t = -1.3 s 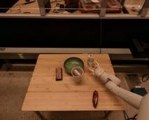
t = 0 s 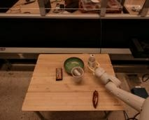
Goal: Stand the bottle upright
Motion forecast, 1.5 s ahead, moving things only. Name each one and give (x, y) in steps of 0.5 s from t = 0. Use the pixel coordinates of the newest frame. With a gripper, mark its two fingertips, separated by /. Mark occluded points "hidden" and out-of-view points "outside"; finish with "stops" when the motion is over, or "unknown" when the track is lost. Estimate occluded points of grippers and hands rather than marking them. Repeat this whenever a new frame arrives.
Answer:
robot's right gripper: (89, 62)/(87, 64) (93, 60)/(85, 67) (93, 60)/(84, 68) (94, 60)/(85, 69)

